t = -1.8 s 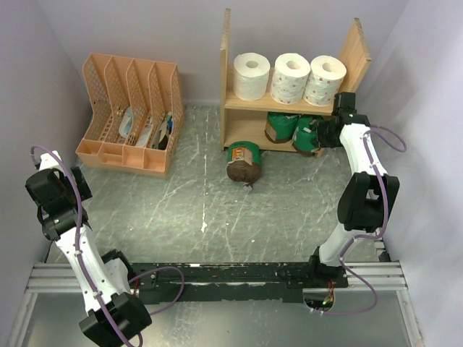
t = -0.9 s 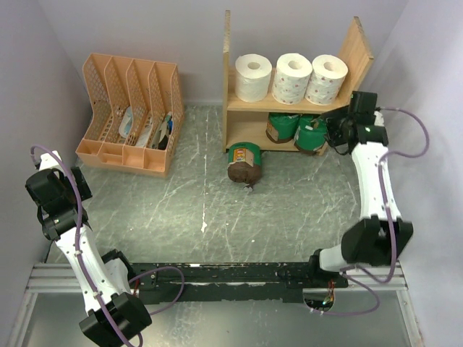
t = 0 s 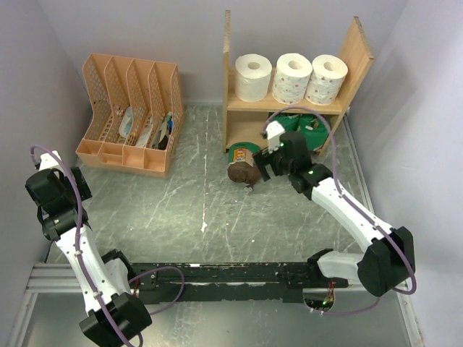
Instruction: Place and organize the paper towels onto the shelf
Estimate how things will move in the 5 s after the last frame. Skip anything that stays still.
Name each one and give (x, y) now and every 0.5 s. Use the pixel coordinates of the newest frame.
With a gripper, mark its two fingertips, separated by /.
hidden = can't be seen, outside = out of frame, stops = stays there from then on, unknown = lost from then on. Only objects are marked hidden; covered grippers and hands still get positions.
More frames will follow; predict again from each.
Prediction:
green and brown wrapped roll: (245, 163) (245, 163) (245, 163) (245, 163) (245, 161) (243, 158) (237, 162) (251, 163) (251, 155) (244, 137) (245, 134)
robot's right gripper: (261, 166)/(283, 153) (245, 184)/(258, 162) (239, 183)/(251, 162) (240, 178)/(252, 161) (243, 171)/(249, 162) (244, 162)/(245, 162) (242, 158)/(243, 158) (263, 166)/(264, 166) (261, 158)/(262, 160) (251, 138)/(251, 140) (255, 139)/(255, 141)

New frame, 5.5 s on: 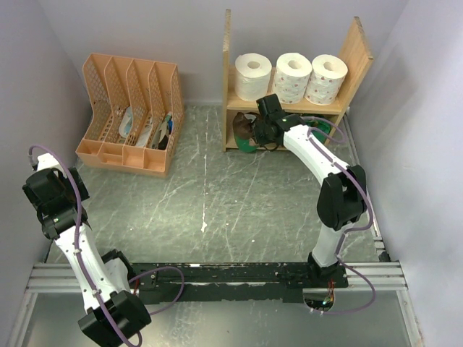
robot's right gripper: (253, 134)/(254, 136) (249, 128)/(249, 129) (249, 123)/(251, 133) (249, 124)/(251, 135) (248, 124)/(251, 135) (247, 124)/(252, 141) (247, 125)/(252, 145) (251, 107)/(253, 130) (239, 101)/(245, 113) (244, 96)/(268, 75) (315, 114)/(351, 107)

